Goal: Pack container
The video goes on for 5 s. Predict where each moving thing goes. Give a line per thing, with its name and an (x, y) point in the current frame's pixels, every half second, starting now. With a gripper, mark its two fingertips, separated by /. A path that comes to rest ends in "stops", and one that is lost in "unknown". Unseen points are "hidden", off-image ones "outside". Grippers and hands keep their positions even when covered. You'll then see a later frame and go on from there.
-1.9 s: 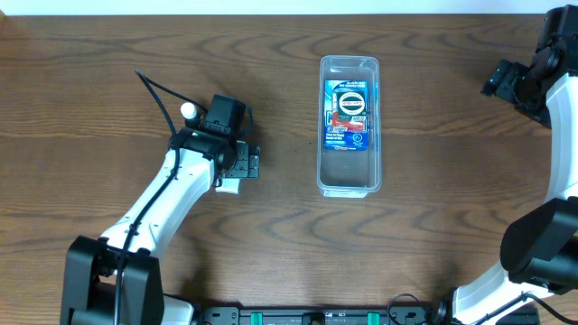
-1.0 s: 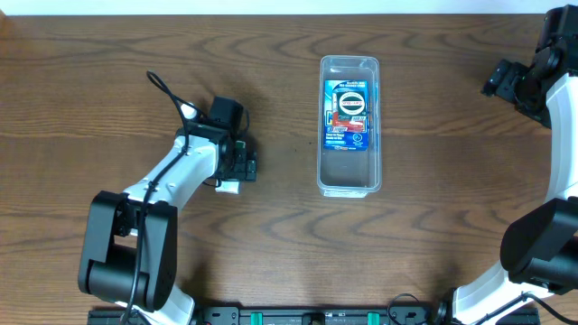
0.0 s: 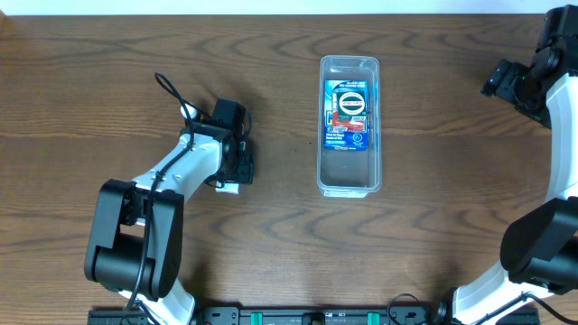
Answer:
white and green box: (230, 168) (230, 168) (231, 167) (229, 163) hidden hidden hidden hidden (353, 162) stops
robot's left gripper: (217, 174)/(244, 175) (220, 174)/(242, 175) (221, 175)/(241, 176) (219, 165)/(240, 166) (258, 136)/(281, 139) (334, 152)/(357, 154) (346, 154)/(367, 155) (347, 151)/(368, 152) (344, 156)/(365, 158) stops

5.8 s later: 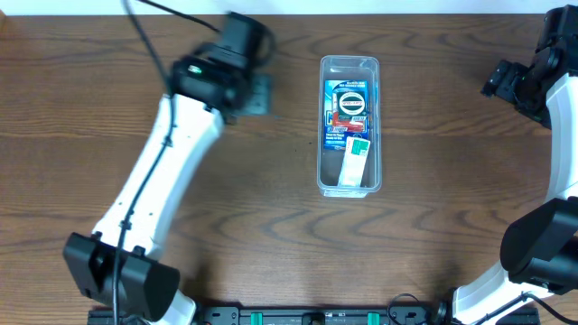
robot's left gripper: (224, 94)/(257, 96) (173, 100)/(205, 101) (179, 114)/(208, 115) (183, 115)/(207, 116) (183, 116)/(207, 118) (184, 120)/(208, 121) (186, 120)/(202, 121) (188, 120)/(200, 121) (194, 108)/(206, 108) (277, 110)/(291, 113) (330, 137)/(343, 140)

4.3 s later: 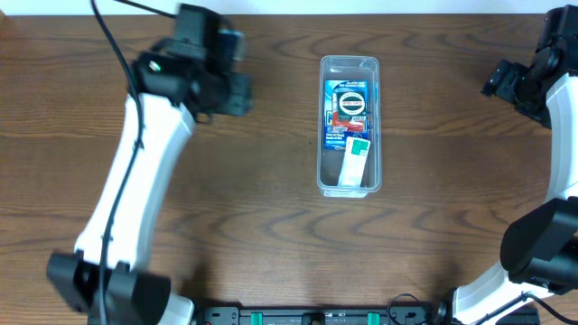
robot's left gripper: (233, 96)/(246, 98) (313, 129)/(327, 132) (332, 142)/(345, 144) (328, 149)/(340, 150) (331, 154)/(343, 155) (327, 156)/(343, 157) (328, 148)/(349, 150) (306, 117)/(339, 120) (220, 155)/(264, 158) (175, 186)/(239, 191) (182, 184)/(244, 194)

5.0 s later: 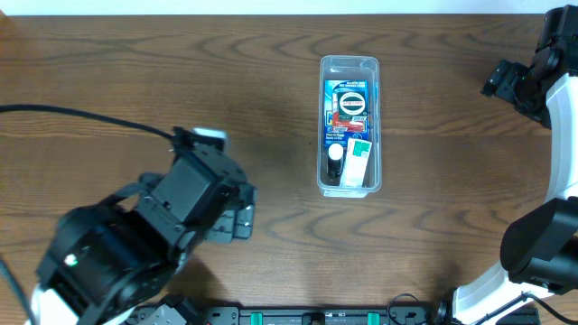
robot's left gripper: (182, 184)/(244, 194) (200, 177)/(251, 188) (189, 176)/(235, 187) (163, 177)/(211, 182) (164, 177)/(212, 182) (167, 181)/(213, 185) stops
robot's right gripper: (494, 92)/(541, 115) (494, 93)/(540, 116) (494, 93)/(540, 116) (494, 93)/(540, 116) (494, 93)/(540, 116) (494, 93)/(540, 116) (494, 93)/(540, 116) (494, 93)/(540, 116) (496, 91)/(542, 114) (506, 70)/(569, 95) (514, 133)/outside

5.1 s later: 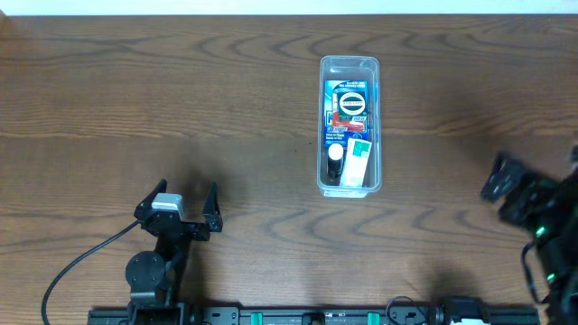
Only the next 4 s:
robot's right gripper: (502, 156)/(564, 181) (473, 164)/(529, 178) (443, 170)/(489, 176) (438, 172)/(484, 178) (421, 181)/(470, 180) stops

